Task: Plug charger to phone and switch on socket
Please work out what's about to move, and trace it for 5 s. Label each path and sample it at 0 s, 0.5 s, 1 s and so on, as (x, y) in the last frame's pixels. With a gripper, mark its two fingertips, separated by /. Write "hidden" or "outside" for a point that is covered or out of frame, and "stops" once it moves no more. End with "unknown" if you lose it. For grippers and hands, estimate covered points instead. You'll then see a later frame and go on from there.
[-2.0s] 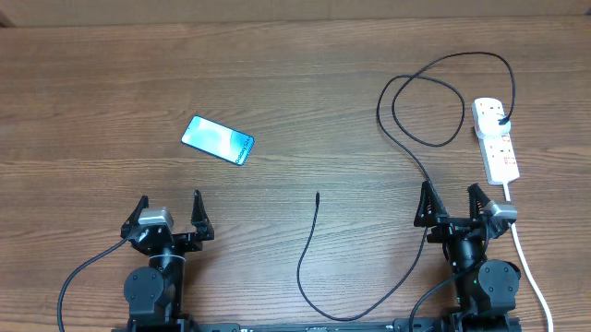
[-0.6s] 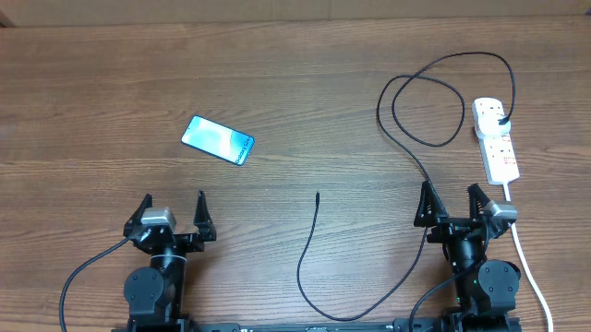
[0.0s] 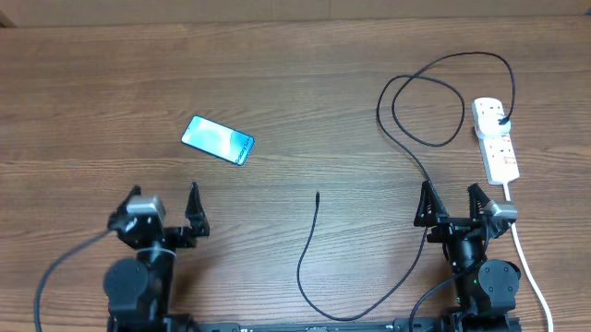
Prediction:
robot's left gripper: (141, 188)/(194, 185) (136, 139)/(189, 132) (164, 143)/(209, 134) (182, 123)/(225, 100) (200, 121)/(240, 94) (208, 144)/(236, 109) (201, 158)/(223, 124) (206, 157)/(224, 122) stops

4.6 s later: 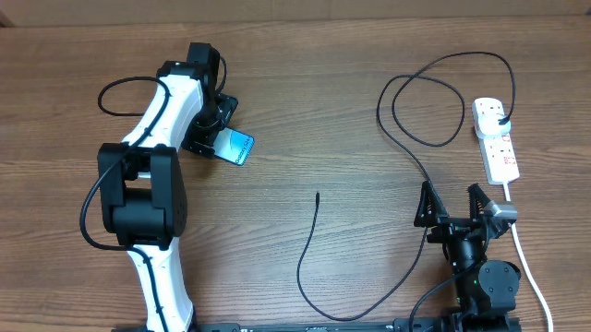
robot's left gripper: (210, 155)/(226, 120) (208, 155)/(225, 120) (208, 160)/(225, 125) (208, 161)/(224, 126) (208, 161)/(224, 127) (210, 163)/(226, 129) (209, 165)/(226, 131) (211, 166)/(225, 131) (205, 166)/(217, 131) stops

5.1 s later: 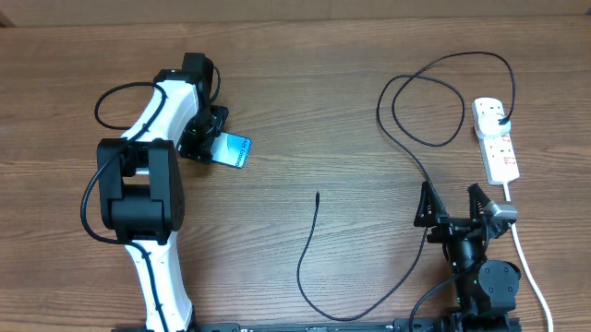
smartphone with blue screen: (215, 146) (215, 147) (215, 147) (216, 147) (218, 147) (220, 146) (235, 129) (251, 111) (263, 104) (275, 96) (284, 90)
robot's left gripper: (205, 163)/(216, 132) (206, 162)/(216, 134) (206, 161)/(215, 135) (206, 161)/(215, 135) (209, 158)/(218, 132) (212, 157)/(222, 132) (214, 148)/(226, 122) (256, 122)/(266, 92) (279, 110)/(284, 75) (283, 105)/(286, 69) (283, 105)/(286, 68)

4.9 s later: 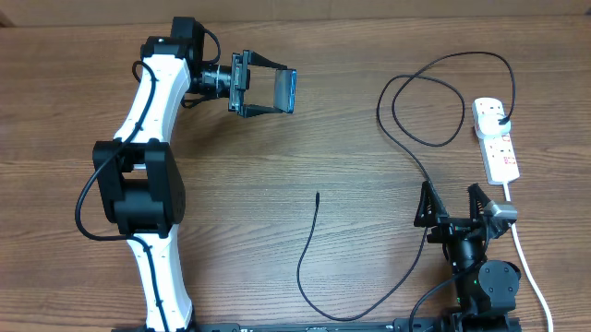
smartphone with blue screen: (284, 90) (284, 90) (284, 90) (284, 90) (284, 91) (284, 92) (284, 92) (284, 91) (286, 93) (296, 101) (318, 117)
robot's left gripper: (283, 105)/(286, 68) (283, 105)/(286, 68) (283, 105)/(286, 68) (283, 105)/(286, 68) (283, 105)/(286, 68) (283, 105)/(286, 68) (282, 106)/(286, 70) (283, 104)/(286, 68) (283, 104)/(286, 68) (290, 113)/(297, 79) (310, 129)/(322, 98)
robot's right gripper: (428, 183)/(471, 186) (428, 183)/(471, 186) (428, 183)/(471, 186) (428, 183)/(471, 186) (428, 183)/(471, 186) (428, 183)/(471, 186) (428, 183)/(471, 185) (419, 188)/(461, 189) (394, 135)/(432, 135) (354, 122)/(375, 124) (341, 129)/(370, 132)

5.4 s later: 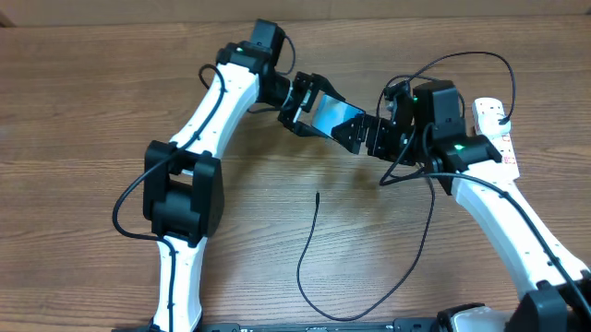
smartphone with blue screen: (337, 119) (340, 124) (350, 130) (351, 129) (352, 129) (356, 131) (364, 123) (369, 99) (345, 78) (336, 82) (333, 86)
robot's left gripper: (330, 131)/(344, 100) (335, 135)/(350, 105) (345, 141)/(360, 110) (345, 141)/(359, 110) (344, 140)/(358, 110) (342, 146)/(361, 105) (329, 134)/(348, 92) (298, 102)/(324, 61) (302, 91)/(324, 45) (305, 89)/(319, 46) (308, 86)/(320, 51)
robot's right gripper: (334, 134)/(367, 141) (344, 128)/(369, 136) (349, 127)/(367, 133) (356, 129)/(364, 132) (361, 132)/(363, 133) (362, 132)/(363, 133) (371, 130)/(371, 130) (377, 104)/(377, 104) (357, 85)/(357, 85) (349, 88)/(349, 88) (344, 90)/(344, 90)

